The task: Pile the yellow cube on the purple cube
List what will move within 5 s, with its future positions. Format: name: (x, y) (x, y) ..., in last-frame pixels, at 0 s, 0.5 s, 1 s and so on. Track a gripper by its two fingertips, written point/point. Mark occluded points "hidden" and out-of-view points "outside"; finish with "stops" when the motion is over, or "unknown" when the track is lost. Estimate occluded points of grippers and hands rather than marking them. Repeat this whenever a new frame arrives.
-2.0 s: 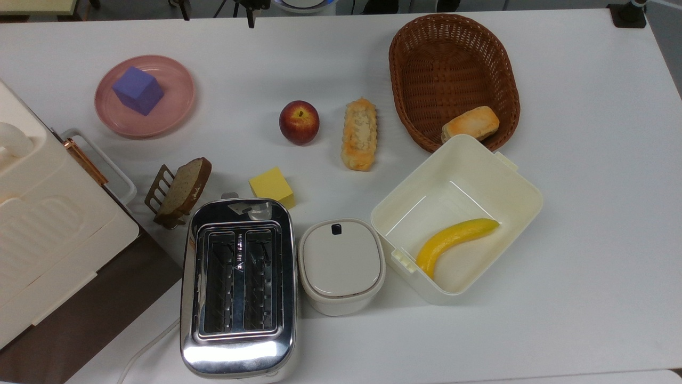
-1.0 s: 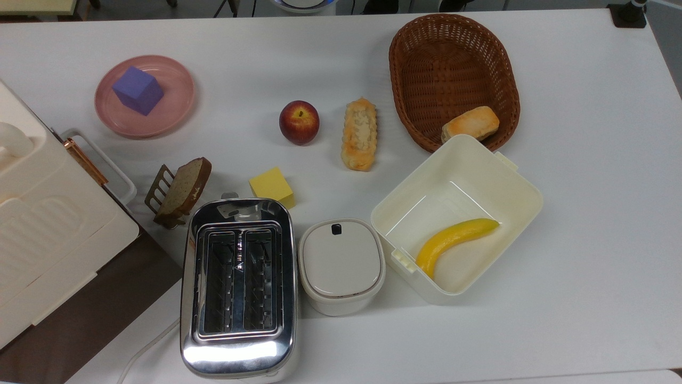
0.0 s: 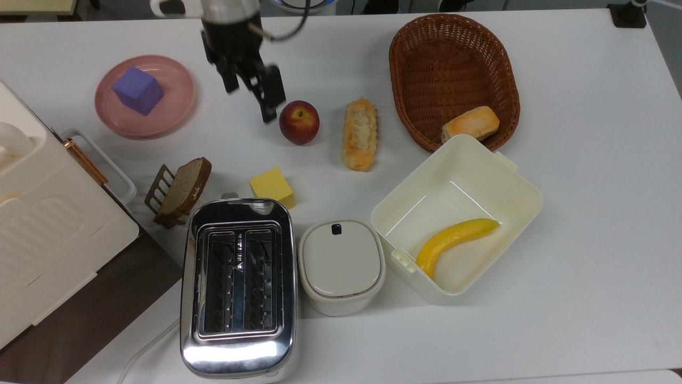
yellow cube: (273, 190) (273, 190) (273, 190) (273, 190) (273, 190) (273, 190) (273, 190) (273, 190) (256, 164) (205, 64) (136, 13)
gripper: (234, 93)/(268, 120) (244, 140)/(267, 174) (250, 150)/(274, 184) (255, 158)/(281, 191) (258, 170)/(284, 203) (258, 173)/(285, 205) (258, 174)/(285, 207) (264, 184)/(283, 205) (248, 156)/(269, 177) (189, 51)/(220, 70) (119, 1)/(151, 16)

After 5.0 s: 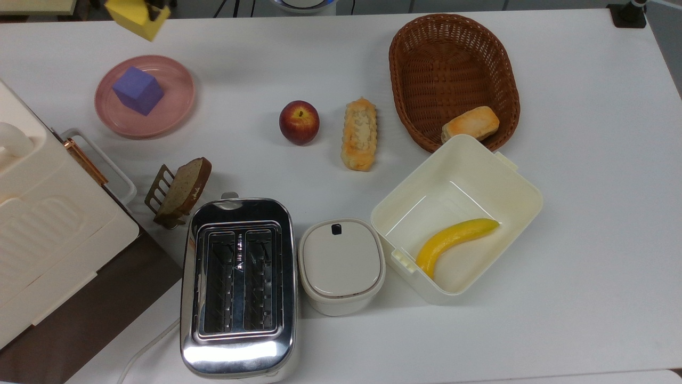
yellow cube: (137, 12) (107, 41) (116, 70) (124, 73) (130, 72) (132, 69) (131, 69) stops
gripper: (122, 2)/(154, 17) (92, 34)/(121, 48) (105, 65)/(131, 77) (114, 70)/(140, 81) (115, 66)/(142, 75) (120, 63)/(146, 72) (117, 63)/(142, 72) (116, 63)/(141, 72) (112, 64)/(141, 74) (106, 61)/(145, 75) (89, 35)/(130, 54)

